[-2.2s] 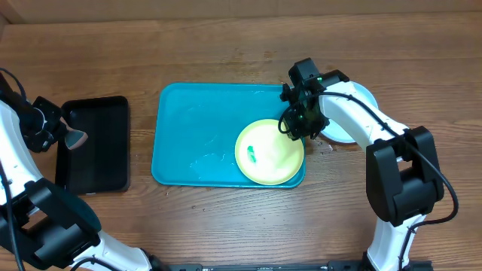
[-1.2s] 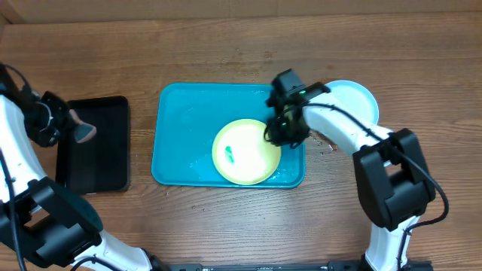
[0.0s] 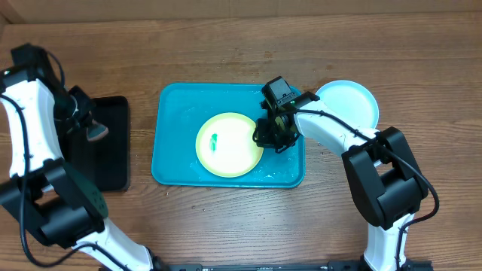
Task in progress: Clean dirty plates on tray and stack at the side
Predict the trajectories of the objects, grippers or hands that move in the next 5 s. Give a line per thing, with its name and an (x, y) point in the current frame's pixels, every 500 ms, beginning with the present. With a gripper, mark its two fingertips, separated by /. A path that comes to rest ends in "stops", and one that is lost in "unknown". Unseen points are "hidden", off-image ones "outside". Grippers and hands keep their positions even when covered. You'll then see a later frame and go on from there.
yellow plate: (229, 145) (229, 145) (229, 145) (229, 145) (229, 145) (228, 145) (222, 146) (215, 146) stops
green and pink sponge: (95, 129) (104, 149) (107, 153) (105, 148) (104, 145) (100, 131) (127, 108) (190, 122) (209, 144) (203, 141) (204, 140)
robot's left gripper: (90, 124)/(90, 124) (103, 148)/(103, 148) (95, 151)/(103, 144) (102, 152)/(102, 152) (100, 141)/(100, 141) (97, 144)/(97, 144) (114, 97)/(114, 97) (204, 118)/(205, 118) (212, 143)/(212, 143) (186, 133)/(186, 133) (226, 141)/(226, 141)
robot's right gripper: (261, 145)/(261, 145) (261, 145)/(261, 145) (261, 145)/(261, 145) (261, 145)/(261, 145) (261, 145)/(261, 145) (262, 146)/(262, 146) (250, 143)/(250, 143) stops

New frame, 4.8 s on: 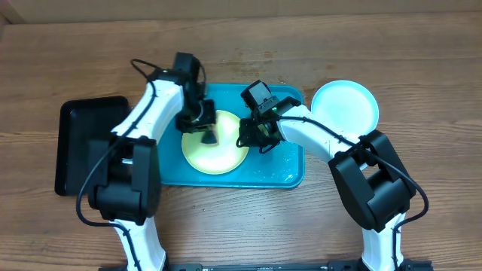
yellow plate: (215, 142) (215, 145) (216, 142) (218, 144) (218, 145) (215, 145) (215, 145) (224, 128) (232, 112) (235, 103) (256, 106)
green and pink sponge: (210, 132) (198, 148) (210, 136) (220, 143) (225, 155) (161, 126) (102, 137) (99, 144) (97, 150) (96, 154) (96, 154)
robot's left gripper: (211, 129)/(212, 129) (203, 149)/(203, 149) (208, 128)/(208, 128) (226, 141)/(226, 140) (226, 155)/(226, 155) (158, 122)/(158, 122) (99, 130)/(99, 130) (92, 155)/(105, 141) (79, 132)/(103, 104) stops
robot's right gripper: (249, 140)/(249, 140) (248, 142)/(248, 142) (249, 141)/(250, 141) (251, 141)/(251, 141) (251, 141)/(251, 141) (249, 142)/(249, 142) (249, 142)/(249, 142) (259, 133)/(259, 132) (265, 91)/(265, 91) (230, 93)/(230, 93) (273, 85)/(273, 85)

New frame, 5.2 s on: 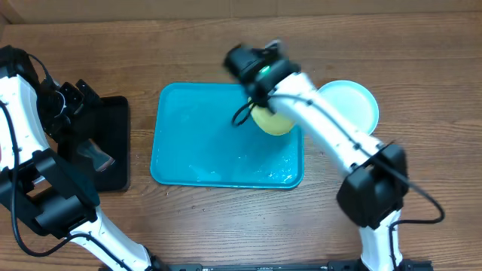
yellow plate: (272, 107) (340, 97) (346, 103) (345, 111) stops
robot's right gripper: (300, 86)/(300, 86) (375, 102)/(375, 102) (376, 111)/(377, 111) (368, 120)/(390, 127) (373, 106)/(407, 121) (341, 158)/(380, 175) (339, 146)/(377, 163) (344, 149)/(376, 153) (345, 152)/(376, 150) (344, 154)/(380, 150) (344, 154)/(380, 150)

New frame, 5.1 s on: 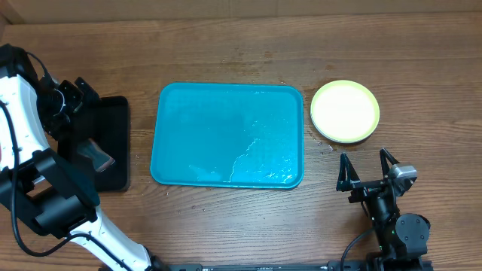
robot's left gripper: (78, 130)/(102, 101) (77, 133)/(101, 105) (96, 103)/(131, 85) (139, 143)/(180, 145) (141, 157)/(180, 159) (135, 157)/(175, 157) (125, 163)/(164, 156) stops

